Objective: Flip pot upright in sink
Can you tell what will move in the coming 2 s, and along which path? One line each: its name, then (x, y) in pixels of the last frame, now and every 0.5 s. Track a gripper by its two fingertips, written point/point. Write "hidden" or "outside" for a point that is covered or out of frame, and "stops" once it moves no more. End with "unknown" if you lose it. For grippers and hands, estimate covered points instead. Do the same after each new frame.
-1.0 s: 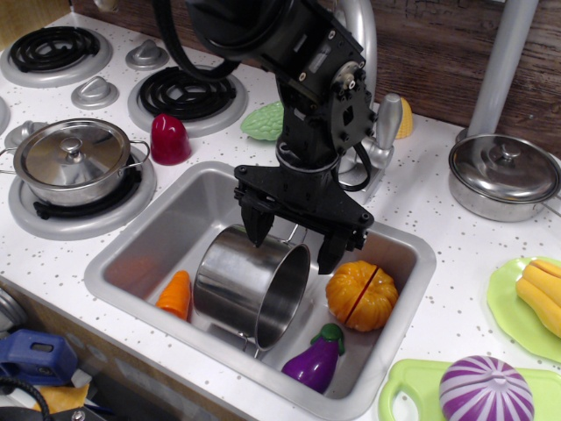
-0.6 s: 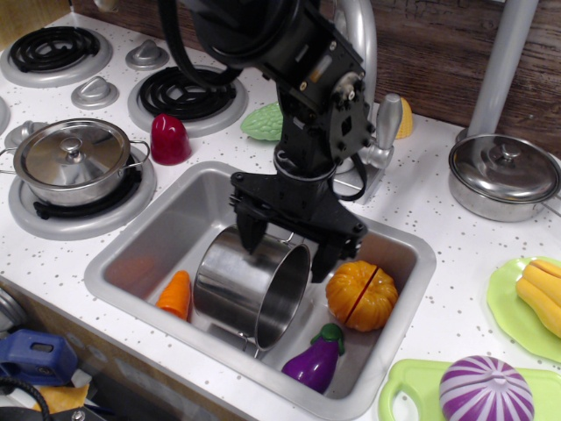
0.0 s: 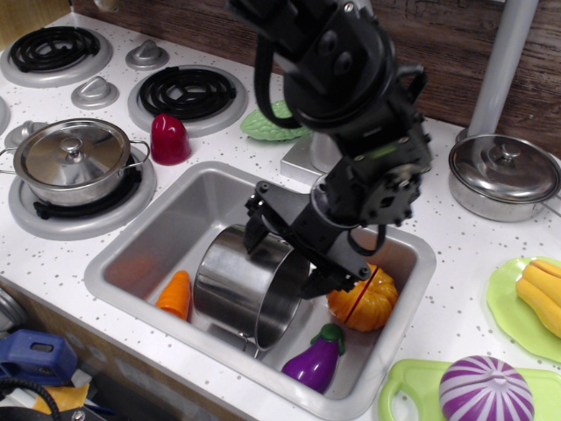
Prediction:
tall steel pot: (252, 287) (249, 284) (244, 279) (273, 288) (273, 296)
black robot gripper: (248, 253)/(303, 297) (239, 253)/(275, 284) (241, 253)/(253, 265) (223, 260)/(234, 271) (211, 264)/(226, 278)

